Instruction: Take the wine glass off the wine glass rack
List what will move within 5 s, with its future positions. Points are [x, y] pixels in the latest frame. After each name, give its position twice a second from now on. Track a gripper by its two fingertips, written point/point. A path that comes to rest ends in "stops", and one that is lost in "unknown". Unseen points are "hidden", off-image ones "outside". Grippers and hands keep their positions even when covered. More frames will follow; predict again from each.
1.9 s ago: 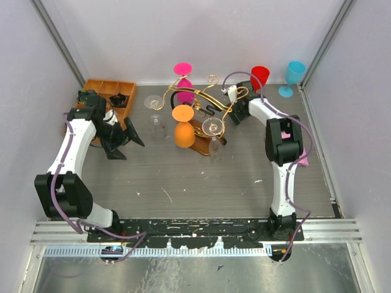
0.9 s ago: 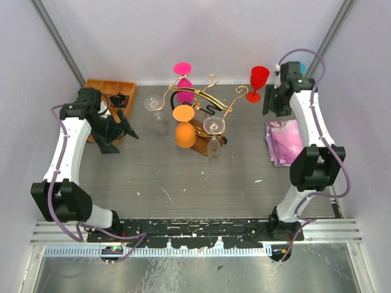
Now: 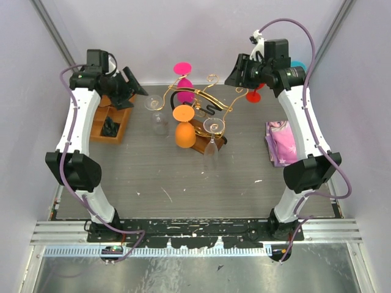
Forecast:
clear wine glass: [158, 115] [158, 116] [153, 115] [151, 115] [151, 117] [153, 117] [147, 102] [131, 78] [138, 48] [141, 45] [145, 49]
robot's left gripper: [134, 105]/[147, 94] [145, 105]/[151, 99] [150, 99]/[150, 99] [150, 98]/[150, 98] [150, 105]/[150, 105] [154, 101]/[154, 101] [148, 87]/[148, 87] [125, 63]/[125, 63] [127, 39]/[127, 39] [128, 37]/[128, 37] [127, 41]/[127, 41]
robot's right gripper: [226, 83]/[235, 84] [230, 83]/[239, 83] [230, 85]/[240, 86] [231, 88]/[241, 89] [232, 90]/[242, 91] [233, 90]/[243, 90] [234, 89]/[245, 89] [220, 77]/[234, 81] [188, 56]/[188, 80] [161, 44]/[155, 70] [162, 35]/[153, 60]

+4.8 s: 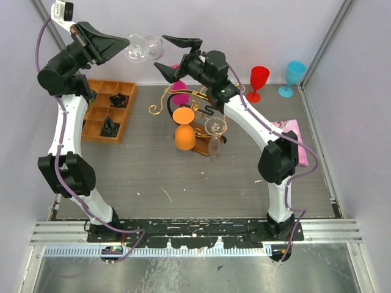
clear wine glass: [144, 48] [145, 50] [147, 51] [146, 53] [153, 49] [190, 37] [288, 40] [288, 76] [288, 93] [284, 95] [284, 97]
robot's left gripper: [127, 40]/[127, 40] [128, 43]/[128, 43] [130, 43]/[130, 43] [129, 45]/[129, 45] [131, 43]/[122, 47] [128, 46]/[119, 52] [130, 59]/[122, 58] [129, 67]/[124, 65] [130, 68]/[125, 65] [131, 68]/[126, 65] [134, 70]/[127, 63]
robot's right gripper: [162, 38]/[154, 64] [160, 33]/[151, 57] [156, 35]/[148, 56] [156, 38]/[148, 58] [159, 34]/[150, 53] [200, 24]/[191, 44] [304, 24]/[300, 44] [298, 61]/[307, 76] [289, 75]/[305, 84] [288, 81]/[304, 87] [281, 85]/[297, 89]

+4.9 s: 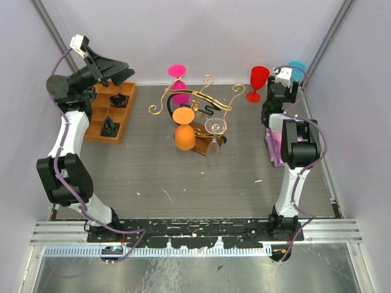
robot's left gripper: [134, 70]/[127, 63] [134, 69]/[127, 63] [134, 70]/[127, 63] [134, 70]/[129, 63] [129, 101]/[135, 88] [135, 113]/[142, 100] [136, 116]/[143, 103] stops
robot's right gripper: [281, 85]/[297, 89] [282, 86]/[297, 91] [281, 85]/[299, 91] [283, 70]/[304, 78] [250, 76]/[264, 81] [225, 115]/[235, 120] [219, 121]/[227, 125] [216, 121]/[224, 125] stops

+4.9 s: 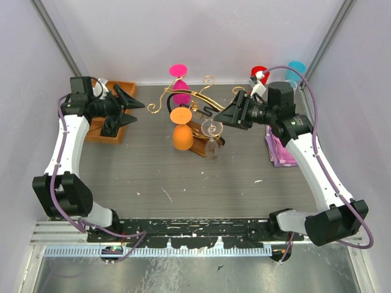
clear champagne flute: [212, 140] [212, 140] [212, 137] [217, 133] [226, 134] [235, 135] [227, 121] [209, 104] [194, 96] [180, 88] [162, 90]
orange plastic wine glass: [182, 129] [181, 129] [181, 129] [184, 130] [190, 131] [191, 131] [192, 131] [192, 131] [194, 131] stops
robot's left gripper: [137, 119]/[144, 106] [137, 120]/[144, 107] [138, 121]/[145, 108] [138, 123]/[145, 110] [138, 123]/[145, 110] [138, 124]/[145, 111] [139, 123]/[145, 111] [135, 117]/[143, 105] [136, 114]/[143, 101] [133, 86]/[139, 74] [136, 69]/[141, 58]
robot's right gripper: [215, 118]/[222, 122] [212, 123]/[218, 126] [211, 129]/[212, 129] [216, 125]/[217, 126] [228, 123]/[229, 123] [237, 123]/[237, 123] [228, 111]/[228, 111] [221, 88]/[221, 88] [205, 84]/[206, 84] [180, 98]/[181, 97] [163, 116]/[163, 115]

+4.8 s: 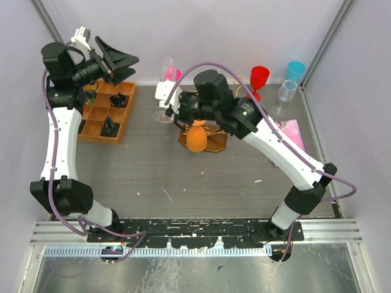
clear champagne flute: [166, 90] [154, 92] [147, 96] [140, 97] [134, 100] [131, 107] [128, 114] [130, 112] hidden hidden [136, 123]
robot's left gripper: [135, 70]/[138, 58] [139, 78]/[145, 66] [144, 82]/[150, 71] [145, 83]/[150, 75] [125, 86]/[130, 77] [119, 106]/[130, 100] [110, 101]/[122, 96] [121, 98]/[134, 95] [118, 107]/[130, 101] [124, 112]/[135, 107] [120, 114]/[138, 105]
robot's right gripper: [167, 112]/[167, 111] [157, 118]/[157, 116] [148, 124]/[148, 123] [147, 124]/[147, 123] [156, 128]/[159, 114] [166, 124]/[170, 110] [183, 113]/[189, 100] [191, 113]/[196, 102] [190, 116]/[196, 105] stops

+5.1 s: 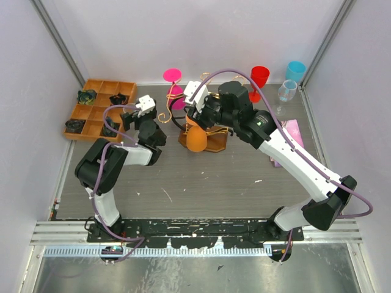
orange plastic wine glass: [197, 131] [201, 133] [201, 133] [201, 133] [201, 133] [199, 134] [198, 135] [195, 137] [200, 135] [205, 126] [212, 129]
robot's left gripper: [121, 114]/[139, 105] [125, 112]/[147, 104] [110, 121]/[134, 112] [108, 117]/[134, 109] [112, 122]/[137, 117] [109, 124]/[135, 118] [110, 124]/[136, 119] [110, 124]/[136, 120] [112, 124]/[137, 120] [112, 125]/[138, 121] [112, 127]/[138, 123]
robot's right gripper: [190, 116]/[195, 106] [184, 95]/[193, 87] [179, 84]/[189, 83] [189, 104]/[206, 100] [189, 124]/[209, 116] [197, 118]/[212, 115] [195, 120]/[209, 117] [196, 122]/[203, 121] [197, 127]/[201, 127] [200, 127]/[200, 127] [210, 123]/[210, 123]

